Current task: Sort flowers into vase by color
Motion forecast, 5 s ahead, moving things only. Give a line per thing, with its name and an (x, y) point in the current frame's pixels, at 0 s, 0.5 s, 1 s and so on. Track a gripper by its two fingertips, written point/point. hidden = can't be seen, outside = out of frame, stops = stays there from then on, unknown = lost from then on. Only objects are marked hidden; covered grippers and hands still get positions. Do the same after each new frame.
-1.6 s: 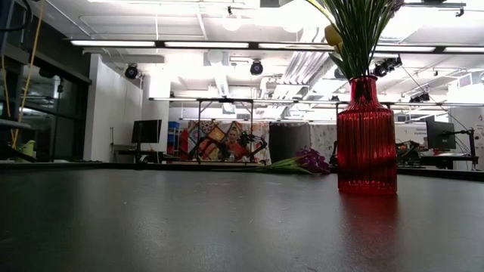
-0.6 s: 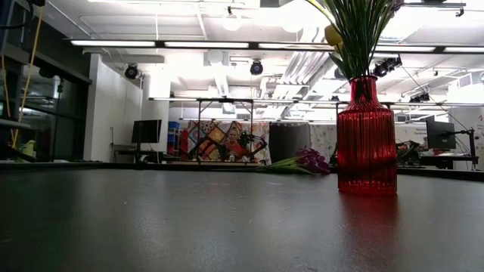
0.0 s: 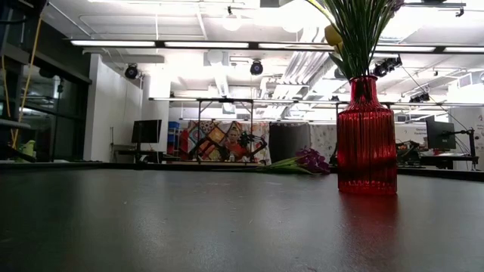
left gripper: outside outside outside outside outside outside (242, 41)/(232, 58) (244, 49)/(234, 65) (241, 57)/(232, 71) (242, 76)/(233, 89) (243, 94)/(234, 107)
right gripper: outside outside outside outside outside outside (311, 45)/(313, 45) (319, 114)/(322, 115) (307, 140)/(309, 140) (290, 153)/(293, 154) (274, 167)/(278, 168)

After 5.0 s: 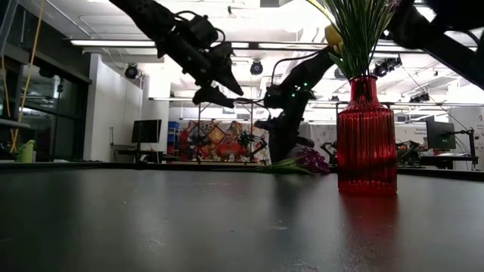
purple flower bunch: (287, 162) (278, 165) (267, 165) (262, 165) (262, 165) (262, 165) (262, 165) (262, 165) (261, 152) (251, 85) (244, 26)
left gripper: (243, 94)/(234, 107) (234, 69)/(227, 82) (225, 70)/(219, 83) (220, 86)/(213, 98) (229, 109)/(219, 120) (247, 141)/(236, 147) (251, 169)/(237, 170) (246, 175)/(237, 172) (240, 161)/(237, 160) (235, 94)/(233, 95) (245, 33)/(244, 35)
right gripper: (274, 167)/(278, 168) (261, 170)/(266, 170) (253, 164)/(257, 165) (260, 137)/(263, 138) (278, 91)/(279, 93) (289, 55)/(291, 58) (291, 45)/(293, 48) (288, 44)/(291, 47) (287, 42)/(290, 45) (287, 36)/(290, 40) outside

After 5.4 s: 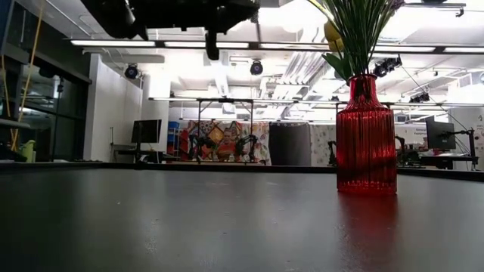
purple flower bunch: (256, 3) (276, 4) (296, 5) (314, 5) (324, 2) (332, 2) (337, 2) (341, 5) (347, 23) (353, 42) (355, 50)
red ribbed glass vase: (366, 138) (366, 138) (366, 138) (366, 138) (366, 138) (366, 138) (366, 138) (365, 138) (360, 139) (356, 139) (354, 139)
left gripper: (259, 7)/(257, 9) (281, 9)/(280, 11) (303, 11)/(302, 13) (323, 10)/(322, 14) (329, 5)/(328, 8) (334, 4)/(334, 7) (339, 3)/(338, 6) (344, 7)/(343, 10) (350, 32)/(350, 35) (356, 57)/(356, 60) (358, 67)/(358, 71)

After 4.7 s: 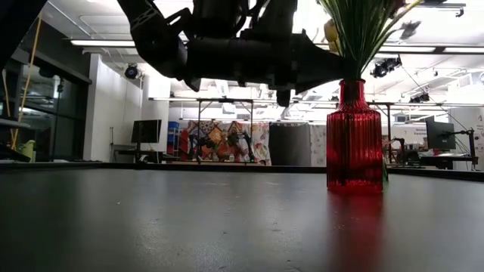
purple flower bunch: (355, 49) (355, 50) (350, 52) (335, 53) (330, 53) stops
red ribbed glass vase: (354, 139) (354, 138) (352, 136) (333, 136) (330, 135) stops
purple flower bunch with grassy leaves: (361, 49) (360, 48) (355, 41) (337, 40) (331, 38) stops
left gripper: (358, 66)/(358, 70) (358, 66)/(356, 74) (351, 60)/(343, 85) (322, 54)/(316, 83) (273, 77)/(276, 100) (220, 65)/(227, 88) (164, 30)/(171, 57) (155, 39)/(157, 49) (151, 43)/(151, 46) (151, 44)/(151, 47) (146, 68)/(145, 71)
right gripper: outside outside outside outside outside outside outside outside outside (399, 0)/(400, 3) (392, 30)/(393, 33)

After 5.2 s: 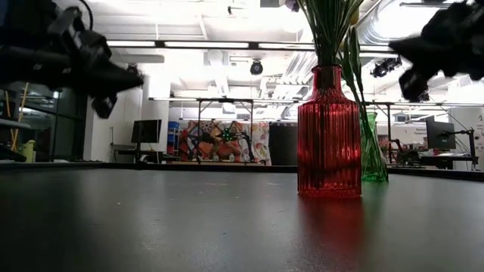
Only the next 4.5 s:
left gripper: (144, 79)/(143, 82) (129, 81)/(129, 84) (122, 71)/(121, 74) (115, 59)/(114, 62) (110, 51)/(109, 54) stops
right gripper: (389, 44)/(389, 47) (389, 71)/(389, 75) stops

